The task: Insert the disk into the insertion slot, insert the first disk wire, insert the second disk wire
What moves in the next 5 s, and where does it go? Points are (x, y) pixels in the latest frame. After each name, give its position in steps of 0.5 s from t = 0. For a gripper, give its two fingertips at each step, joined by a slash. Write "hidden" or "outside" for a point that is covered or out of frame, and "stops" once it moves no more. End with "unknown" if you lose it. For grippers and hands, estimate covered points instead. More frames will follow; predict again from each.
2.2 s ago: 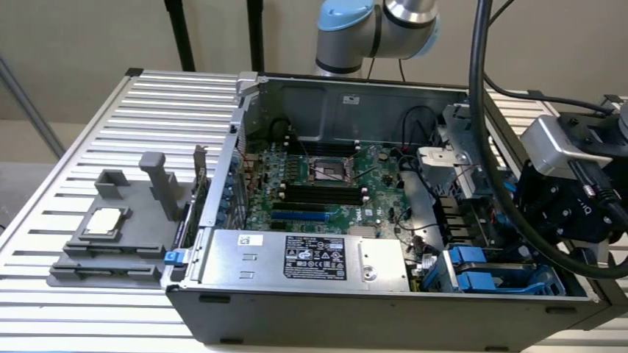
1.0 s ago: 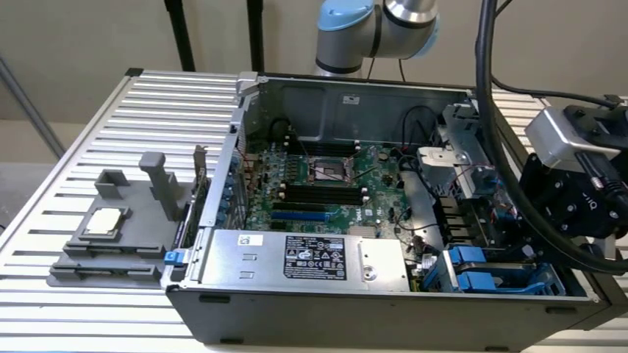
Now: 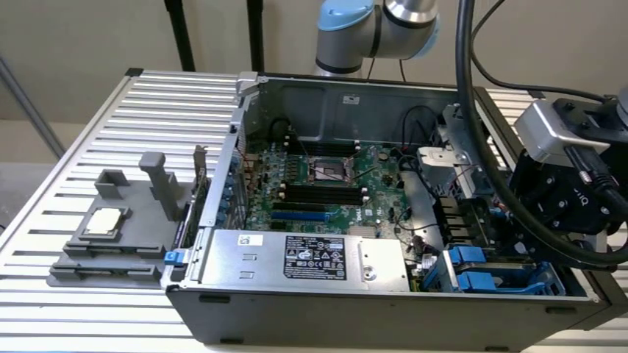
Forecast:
gripper: (501, 238)/(505, 250) (501, 238)/(505, 250) (500, 238)/(505, 250) (503, 235)/(507, 247) (514, 224)/(519, 236) (525, 213)/(530, 225) (523, 211)/(529, 223) (519, 207)/(524, 219) (516, 211)/(521, 222) (512, 210)/(517, 222) (512, 216)/(517, 227)

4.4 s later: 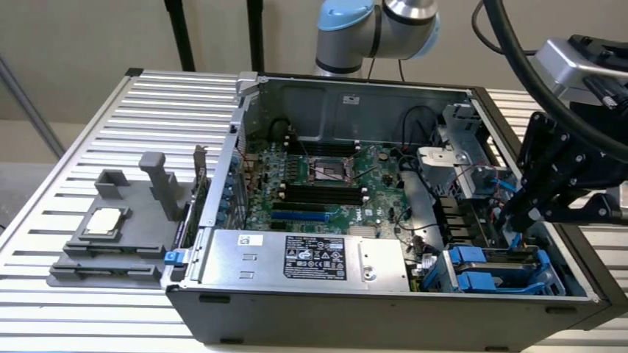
gripper: (513, 211)/(518, 222) (512, 214)/(517, 225) (511, 219)/(517, 230) (509, 217)/(515, 228) (508, 216)/(513, 225) (508, 218)/(510, 223) (500, 218)/(502, 223) (502, 223)/(505, 227) (503, 229)/(505, 234) (500, 236)/(502, 241) (499, 239)/(501, 244)

